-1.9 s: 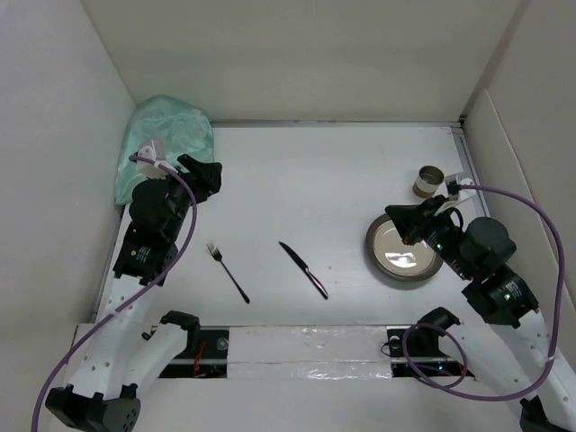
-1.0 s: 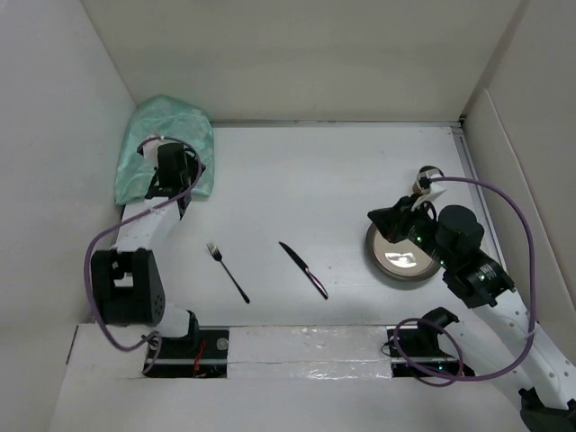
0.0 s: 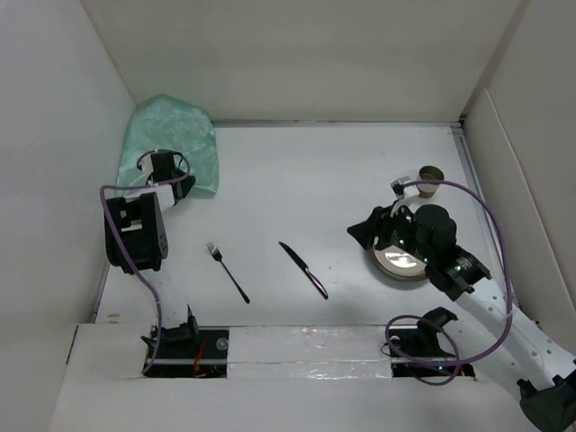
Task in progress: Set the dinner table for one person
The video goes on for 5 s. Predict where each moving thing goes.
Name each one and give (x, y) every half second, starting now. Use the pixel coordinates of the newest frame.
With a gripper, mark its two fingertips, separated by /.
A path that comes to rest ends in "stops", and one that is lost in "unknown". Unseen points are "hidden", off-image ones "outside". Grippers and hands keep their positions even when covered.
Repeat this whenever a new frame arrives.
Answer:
green patterned placemat: (168, 149) (203, 151) (203, 151) (203, 151) (203, 151) (203, 153) (203, 153) (203, 153) (204, 154) (231, 151) (266, 167)
robot's left gripper: (190, 184)/(193, 180) (250, 176)/(261, 165) (209, 196)/(221, 179) (192, 221)/(196, 201) (186, 209)/(187, 195) (179, 193)/(180, 191) (182, 212)/(186, 196) (183, 205)/(185, 193) (186, 201)/(186, 199) (179, 180)/(179, 177) (169, 117)/(170, 115)
robot's right gripper: (346, 229)/(357, 225) (337, 226)/(349, 222) (327, 223)/(339, 219) (328, 220)/(341, 216) (325, 222)/(337, 218) (293, 209)/(301, 209) (255, 200)/(267, 201) (254, 187)/(263, 189) (266, 189)/(266, 189) (320, 164)/(320, 164) (368, 125)/(368, 125)

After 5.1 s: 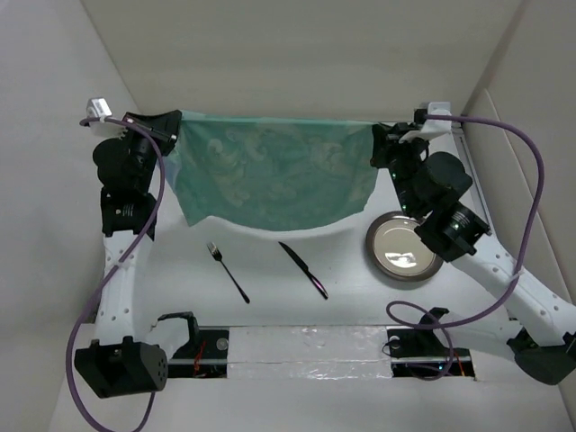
green patterned placemat: (273, 170) (280, 152) (281, 139) (296, 152) (319, 178) (319, 179) (314, 177) (292, 183) stops
robot's left gripper: (174, 112)/(175, 110) (207, 77)/(208, 75) (210, 93)/(211, 91) (205, 186)/(217, 173) (218, 202)/(235, 191) (229, 218)/(246, 211) (230, 201)/(232, 200) (204, 193)/(206, 192) (207, 190)/(209, 189) (207, 187)/(209, 186) (208, 198)/(210, 196)
robot's right gripper: (378, 121)/(378, 121) (375, 86)/(375, 86) (386, 102)/(386, 102) (382, 191)/(382, 191) (383, 195)/(400, 198) (392, 173)/(410, 177) (377, 180)/(396, 183) (360, 181)/(378, 184) (363, 171)/(378, 176) (366, 177)/(375, 180) (367, 173)/(367, 173)

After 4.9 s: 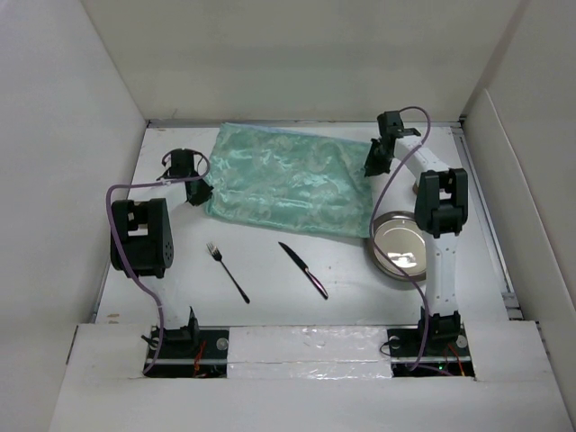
dark-rimmed plate: (405, 247) (405, 247) (405, 247) (405, 247) (405, 247) (405, 247) (405, 247) (405, 247) (401, 241) (411, 231) (406, 206)
robot's left gripper: (208, 197)/(210, 195) (211, 199)/(213, 198) (207, 198)/(209, 197) (206, 203)/(212, 199) (203, 181)/(205, 179) (228, 210)/(231, 209) (239, 218)/(244, 220) (238, 219)/(243, 222) (237, 219)/(242, 222) (235, 219)/(240, 221) (233, 215)/(242, 218)
robot's right gripper: (366, 175)/(366, 175) (376, 154)/(376, 154) (373, 149)/(373, 149) (369, 143)/(381, 149) (376, 136)/(376, 136) (424, 232)/(424, 232) (446, 240)/(460, 261) (435, 246)/(449, 266) (428, 248)/(435, 260) (440, 241)/(440, 241) (445, 223)/(445, 223)

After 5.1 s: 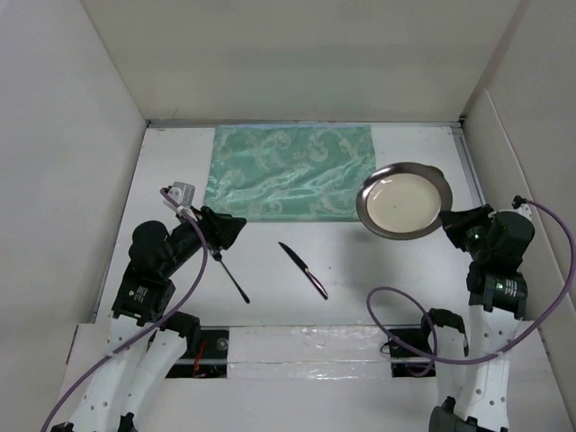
dark-rimmed plate: (404, 201) (319, 179) (294, 159) (285, 163) (286, 170) stops
white and brown cup: (428, 182) hidden (428, 182) (428, 182) (428, 182) (428, 182) (428, 182) (428, 181) (428, 177) hidden (366, 126)
robot's left gripper: (232, 214)/(245, 218) (225, 209)/(239, 210) (220, 207)/(235, 208) (222, 208)/(237, 208) (223, 208)/(238, 209) (229, 209)/(234, 209) (231, 210)/(235, 210) (232, 210)/(237, 211) stops
robot's right gripper: (439, 212)/(439, 212) (341, 177)/(341, 177) (322, 152)/(322, 152) (313, 158)/(313, 158) (311, 159)/(319, 167) (347, 155)/(347, 155) (418, 165)/(429, 170) (420, 169)/(427, 172) (421, 161)/(421, 161) (375, 106)/(375, 106) (356, 119)/(356, 119)

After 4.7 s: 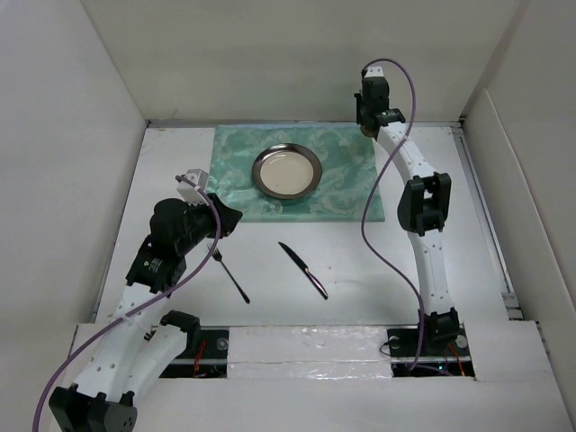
white and brown cup: (370, 123) (362, 128) (358, 132) stops
metal knife: (303, 270) (303, 270) (303, 270) (303, 270) (303, 270) (303, 270) (303, 270) (303, 270) (302, 270) (305, 272) (318, 248)
robot's left gripper: (235, 212)/(240, 212) (235, 212)/(240, 212) (235, 212)/(240, 212) (234, 211)/(240, 211) (233, 210)/(235, 210) stops
robot's right gripper: (365, 114)/(365, 114) (352, 122)/(352, 122) (351, 121)/(354, 121) (354, 113)/(362, 112) (308, 244)/(308, 244) (304, 281)/(319, 270) (307, 279)/(316, 273) (305, 273)/(306, 272) (305, 274)/(308, 272) (305, 278)/(306, 277) (312, 262)/(313, 261)

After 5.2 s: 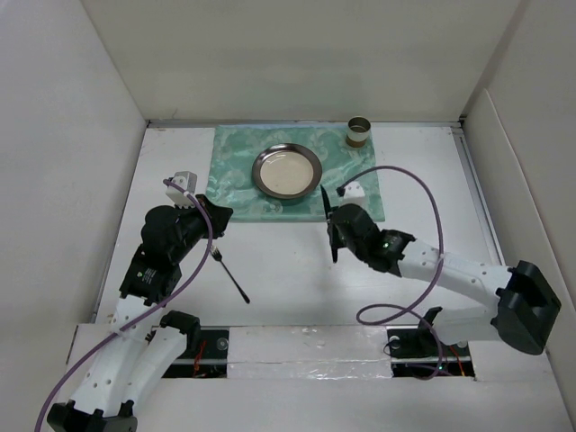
metal knife: (329, 224) (341, 173) stops
metal fork: (228, 272) (228, 272) (228, 272) (228, 272) (228, 272) (227, 272) (227, 274) (226, 250) (229, 174) (235, 180) (239, 178)
robot's left gripper: (229, 208)/(231, 208) (230, 209)/(233, 209) (230, 209)/(233, 209) (231, 209)/(233, 209) (230, 209)/(232, 209) (195, 204)/(204, 201) (173, 208)/(185, 202) (168, 210)/(184, 199) (172, 210)/(188, 199) (177, 209)/(194, 200) (180, 209)/(197, 200)
robot's right gripper: (329, 229)/(331, 229) (341, 177)/(342, 177) (339, 175)/(341, 175) (337, 175)/(348, 176) (281, 204)/(281, 204) (224, 283)/(232, 275) (227, 273)/(227, 273) (228, 242)/(228, 242) (229, 155)/(229, 155) (237, 179)/(237, 179) (241, 177)/(241, 177)

